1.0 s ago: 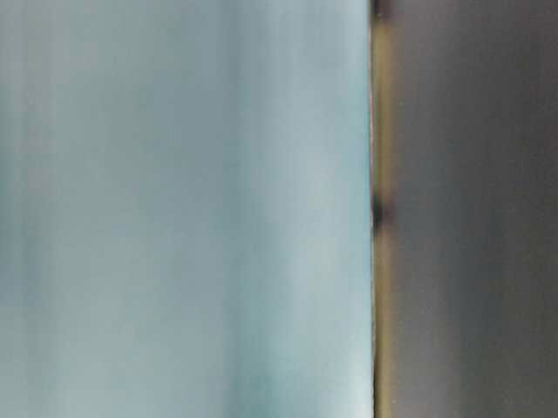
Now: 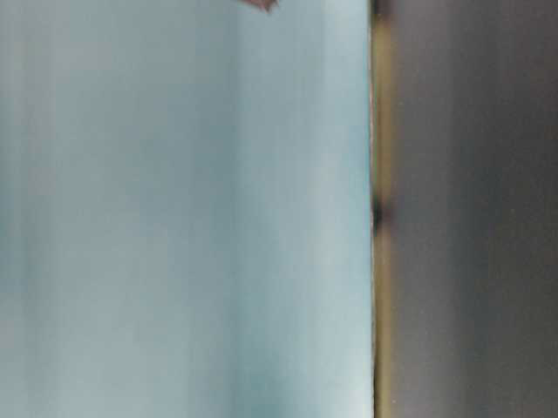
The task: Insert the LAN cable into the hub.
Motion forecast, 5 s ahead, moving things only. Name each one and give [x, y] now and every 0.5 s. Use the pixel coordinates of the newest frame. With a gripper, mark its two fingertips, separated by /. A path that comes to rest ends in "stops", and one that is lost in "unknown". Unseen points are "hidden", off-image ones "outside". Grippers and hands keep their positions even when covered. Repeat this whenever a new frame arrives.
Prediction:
grey hub: hidden hidden hidden hidden hidden hidden [497, 378] [458, 390] [456, 389] [455, 388] [446, 365]
right gripper: [269, 12]/[277, 4] [286, 66]/[300, 41] [279, 96]/[291, 75] [276, 99]/[285, 83] [279, 97]/[288, 83] [330, 87]/[349, 65] [448, 84]/[479, 51] [555, 119]/[556, 104] outside outside [479, 199]/[487, 189]
left gripper: outside outside outside [520, 394]/[525, 404] outside outside [475, 381]/[514, 390] [438, 394]/[470, 404] [436, 392]/[469, 402] [435, 390]/[467, 401] [427, 361]/[463, 376]

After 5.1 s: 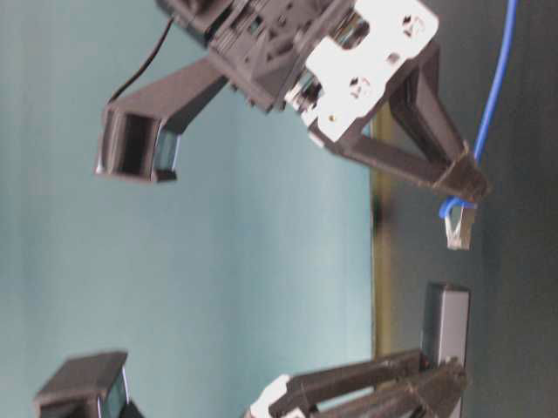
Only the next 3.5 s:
blue LAN cable: [485, 127] [485, 133] [484, 136] [487, 134] [494, 135] [502, 137] [516, 138] [528, 139]
grey hub: [444, 359] [438, 346] [452, 348] [455, 345] [462, 344] [468, 343] [470, 339] [472, 336]
right gripper: [479, 199]/[487, 189] [477, 212]/[488, 202] [472, 222]/[484, 210] [474, 221]/[484, 211] [483, 220]/[494, 209] [490, 224]/[501, 212] [501, 228]/[512, 216] [512, 232]/[522, 219]
left gripper: [425, 354]/[462, 369] [422, 335]/[458, 350] [435, 336]/[471, 351] [438, 332]/[475, 348] [444, 330]/[480, 347] [451, 327]/[488, 342] [455, 318]/[492, 334] [458, 310]/[495, 327]

